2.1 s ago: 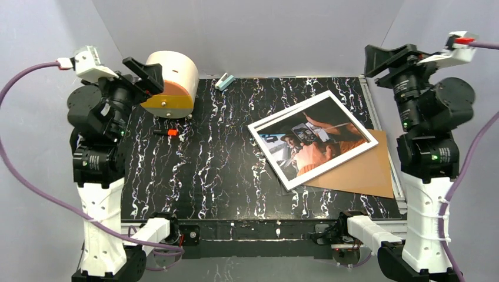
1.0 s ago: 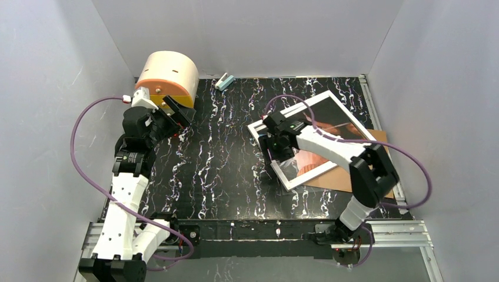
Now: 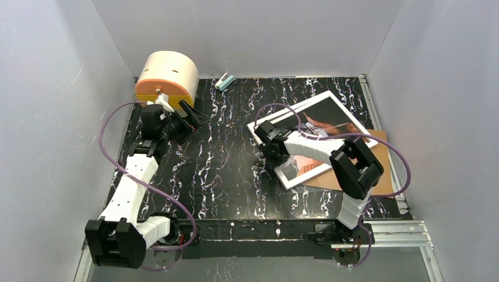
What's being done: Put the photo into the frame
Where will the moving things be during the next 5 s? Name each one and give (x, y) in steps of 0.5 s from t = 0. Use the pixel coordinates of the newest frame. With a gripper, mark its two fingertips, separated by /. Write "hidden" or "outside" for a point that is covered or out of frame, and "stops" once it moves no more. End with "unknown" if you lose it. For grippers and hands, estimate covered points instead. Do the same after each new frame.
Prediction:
white wooden picture frame: (313, 140) (303, 130) (305, 132) (307, 130) (309, 138) (312, 141) (318, 137) (318, 120) (299, 98) (261, 106) (251, 131)
robot's left gripper: (196, 131)/(210, 117) (235, 141)/(246, 129) (259, 139)/(266, 133) (266, 132)/(269, 129) (267, 138)/(270, 137) (268, 143)/(272, 143) (265, 143)/(270, 145) (252, 137)/(264, 144) (230, 111)/(245, 119) (211, 122)/(232, 115) (205, 147)/(227, 138)
robot's right gripper: (273, 167)/(277, 165) (267, 153)/(271, 151) (269, 157)/(273, 155) (263, 155)/(283, 148) (292, 91)/(308, 106) (306, 87)/(311, 104) (313, 91)/(314, 96) (327, 69)/(329, 74) (286, 62)/(288, 66) (240, 82)/(241, 85) (235, 101)/(234, 104)

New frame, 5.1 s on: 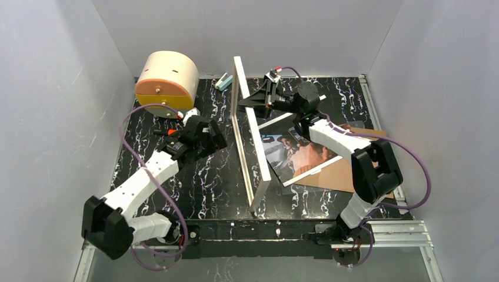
white wooden picture frame: (249, 136) (266, 140) (278, 148) (279, 157) (256, 160) (232, 160) (225, 164) stops
robot's left gripper: (206, 151)/(226, 142) (219, 158)/(238, 150) (229, 154)/(247, 148) (224, 150)/(238, 144) (212, 149)/(224, 145) (185, 154)/(201, 149) (181, 142)/(200, 136) (211, 135)/(228, 128) (267, 139)/(282, 136) (287, 145)/(299, 144) (288, 142)/(299, 144)
robot's right gripper: (239, 102)/(238, 106) (266, 102)/(264, 115) (288, 115)/(292, 127) (293, 133)/(301, 142) (276, 148)/(283, 154) (249, 152)/(263, 158) (264, 144)/(283, 148) (315, 140)/(331, 153) (311, 166)/(322, 184) (310, 179)/(318, 196) (316, 174)/(324, 192)

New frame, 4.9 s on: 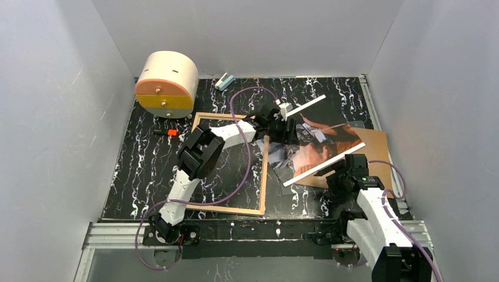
photo with white borders: (307, 140) (306, 136) (305, 133) (304, 131) (304, 128) (304, 128) (310, 127) (315, 127) (317, 131) (319, 141) (319, 141)
clear plastic sheet: (313, 142) (312, 139) (312, 136) (311, 134) (312, 131) (312, 131) (320, 130) (324, 126) (317, 117) (292, 97) (284, 100)
robot's left gripper: (288, 143)/(299, 144) (286, 138)/(298, 141) (284, 136)/(296, 138) (284, 135)/(295, 137) (284, 135)/(295, 137) (284, 136)/(295, 137) (284, 136)/(298, 137) (284, 136)/(298, 136) (283, 135)/(297, 134) (254, 111)/(268, 106) (222, 120)/(239, 114)
robot's right gripper: (316, 175)/(324, 193) (313, 168)/(320, 185) (313, 162)/(317, 176) (321, 152)/(323, 167) (323, 150)/(325, 161) (322, 152)/(322, 156) (333, 143)/(333, 143) (345, 118)/(345, 118) (336, 89)/(336, 89) (324, 77)/(324, 77) (307, 97)/(307, 97)

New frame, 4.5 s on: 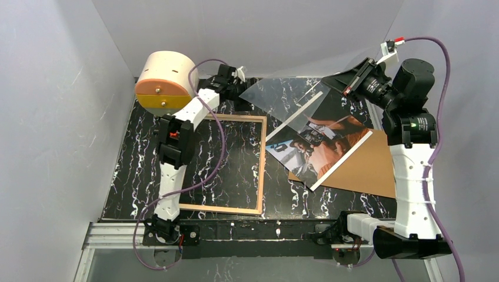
white wooden picture frame: (223, 164) (223, 164) (223, 164) (223, 164) (229, 162) (240, 160) (245, 157) stops
clear plastic sheet: (291, 97) (283, 100) (275, 103) (257, 119) (248, 140) (256, 156) (253, 157) (251, 155) (251, 151) (250, 147) (245, 138)
robot's left gripper: (254, 110)/(267, 105) (220, 120)/(237, 114) (182, 135)/(202, 128) (176, 159)/(194, 153) (191, 157)/(197, 155) (199, 156)/(205, 153) (204, 154)/(209, 152) stops
robot's right gripper: (324, 78)/(324, 78) (305, 97)/(305, 97) (279, 96)/(279, 96) (275, 100)/(275, 100) (260, 121)/(260, 121) (282, 157)/(282, 157) (283, 156)/(286, 160) (281, 147)/(284, 151) (281, 145)/(281, 145) (276, 133)/(276, 133) (262, 117)/(262, 117)

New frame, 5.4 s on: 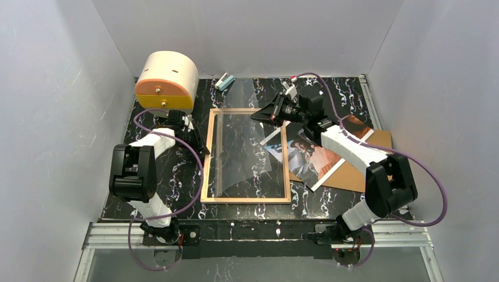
clear plastic sheet: (241, 136) (237, 135) (236, 135) (236, 135) (236, 135) (237, 135) (239, 138) (241, 142) (246, 149) (248, 154) (248, 154)
robot's right gripper: (251, 116)/(251, 116) (247, 117)/(247, 117) (250, 116)/(250, 116) (249, 117)/(249, 117) (248, 118)/(248, 118) (248, 119)/(248, 119) (250, 119)/(250, 119) (253, 121)/(253, 121) (268, 142)/(274, 150) (265, 150)/(266, 151) (262, 147)/(267, 153)

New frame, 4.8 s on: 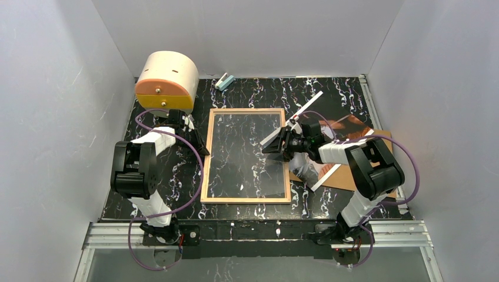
clear plastic sheet: (248, 155) (248, 153) (248, 152) (247, 149) (246, 146) stops
robot's right gripper: (262, 150)/(267, 156) (265, 148)/(266, 149) (264, 146)/(264, 146) (261, 143)/(261, 143) (255, 129)/(255, 129) (254, 134)/(254, 134) (254, 132)/(254, 132) (251, 133)/(251, 133) (252, 137)/(252, 137) (255, 139)/(255, 139) (258, 137)/(258, 137)

